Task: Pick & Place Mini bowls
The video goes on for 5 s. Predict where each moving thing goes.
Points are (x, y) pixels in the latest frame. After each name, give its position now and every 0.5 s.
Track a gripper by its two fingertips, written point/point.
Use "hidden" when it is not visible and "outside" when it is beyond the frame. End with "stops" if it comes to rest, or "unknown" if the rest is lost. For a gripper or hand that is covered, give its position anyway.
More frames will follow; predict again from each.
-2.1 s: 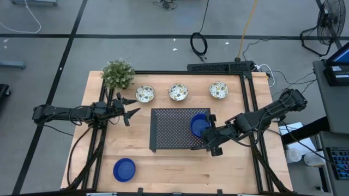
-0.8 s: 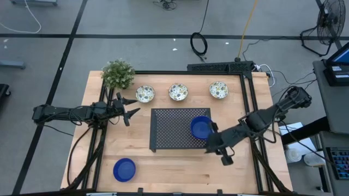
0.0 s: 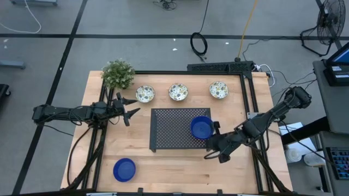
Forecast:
robot's right gripper: (205, 144)/(205, 144) (203, 143)/(203, 143) (200, 128)/(200, 128) (197, 131)/(197, 131) (197, 133)/(197, 133) (207, 132)/(207, 132) (226, 133)/(226, 133) (223, 138)/(223, 138) (224, 136)/(224, 136) (222, 136)/(222, 136) (218, 123)/(218, 123)

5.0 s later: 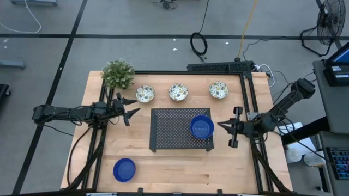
blue plastic bowl: (124, 170) (124, 170) (124, 170) (124, 170) (124, 170) (124, 170) (124, 169) (132, 161) (146, 146) (165, 106) (178, 101)
robot's left gripper: (138, 101)/(141, 108) (138, 101)/(141, 108) (139, 102)/(140, 109) (140, 118)/(137, 122) (121, 141)/(126, 146) (116, 156)/(121, 162) (116, 158)/(120, 163) (121, 158)/(121, 158) (141, 136)/(141, 136) (154, 97)/(154, 97) (170, 96)/(170, 96)
robot's right gripper: (218, 123)/(218, 123) (221, 121)/(221, 121) (227, 129)/(227, 129) (227, 127)/(227, 127) (226, 127)/(226, 127) (226, 128)/(226, 128) (225, 128)/(225, 128) (225, 128)/(225, 128) (225, 128)/(225, 128) (198, 135)/(199, 129) (183, 117)/(190, 106)

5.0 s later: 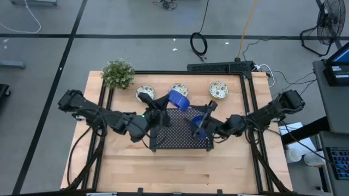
blue plastic bowl: (178, 101) (181, 98) (185, 98) (190, 102) (198, 110) (205, 120) (206, 125) (204, 127) stops
robot's left gripper: (170, 96)/(170, 96) (173, 98)/(173, 99) (172, 100)/(176, 105) (171, 112)/(176, 120) (170, 115)/(175, 123) stops
robot's right gripper: (183, 116)/(189, 105) (188, 96)/(192, 91) (195, 91)/(195, 91) (198, 89)/(198, 88) (199, 98)/(199, 98) (204, 109)/(204, 109) (204, 115)/(204, 115) (202, 118)/(202, 118) (200, 120)/(200, 115) (205, 114)/(205, 109) (205, 117)/(204, 117)

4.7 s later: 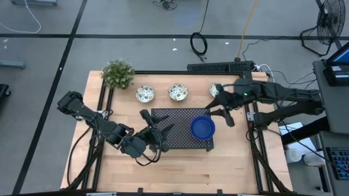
floral bowl with yellow outside: (219, 90) (219, 90) (219, 90) (219, 90) (219, 90) (219, 90) (219, 90) (219, 90) (219, 90) (215, 88) (210, 85)
robot's left gripper: (170, 115)/(174, 123) (170, 115)/(174, 123) (170, 115)/(174, 123) (170, 115)/(174, 123) (170, 115)/(174, 123) (170, 115)/(174, 123) (170, 115)/(174, 123) (170, 115)/(174, 123) (170, 115)/(174, 123) (172, 117)/(176, 125) (181, 120)/(184, 129)
robot's right gripper: (206, 114)/(205, 109) (202, 121)/(202, 120) (201, 123)/(201, 123) (202, 123)/(202, 123) (203, 113)/(203, 113) (219, 84)/(221, 82) (223, 84)/(230, 82) (223, 88)/(229, 85) (224, 89)/(227, 87) (219, 81)/(220, 81) (216, 74)/(216, 74)

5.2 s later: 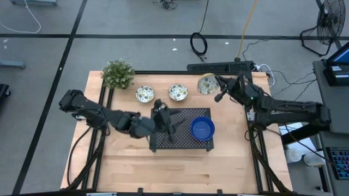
floral bowl with yellow outside: (208, 84) (202, 92) (200, 95) (193, 97) (180, 98) (158, 120) (160, 122) (163, 123) stops
robot's left gripper: (183, 110)/(186, 118) (189, 95)/(194, 102) (187, 89)/(192, 96) (190, 88)/(190, 88) (176, 83)/(176, 84) (154, 110)/(154, 110) (157, 115)/(157, 116) (159, 116)/(159, 116) stops
robot's right gripper: (216, 75)/(216, 75) (209, 87)/(209, 87) (208, 90)/(208, 90) (207, 92)/(207, 92) (208, 97)/(212, 93) (214, 102)/(218, 98) stops

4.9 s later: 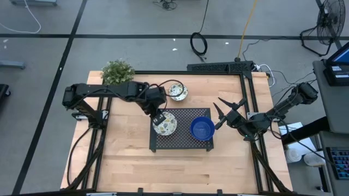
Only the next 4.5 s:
robot's left gripper: (159, 115)/(160, 116) (158, 114)/(159, 115) (156, 111)/(157, 112) (140, 94)/(141, 95) (145, 75)/(146, 76) (158, 79)/(159, 81) (157, 77)/(158, 79) (158, 81)/(159, 82) stops
robot's right gripper: (214, 102)/(218, 98) (214, 102)/(218, 98) (214, 102)/(218, 98) (215, 101)/(219, 97) (215, 100)/(219, 96) (209, 82)/(214, 78) (185, 64)/(187, 60) (181, 78)/(183, 74) (181, 83)/(183, 80) (184, 89)/(185, 85)

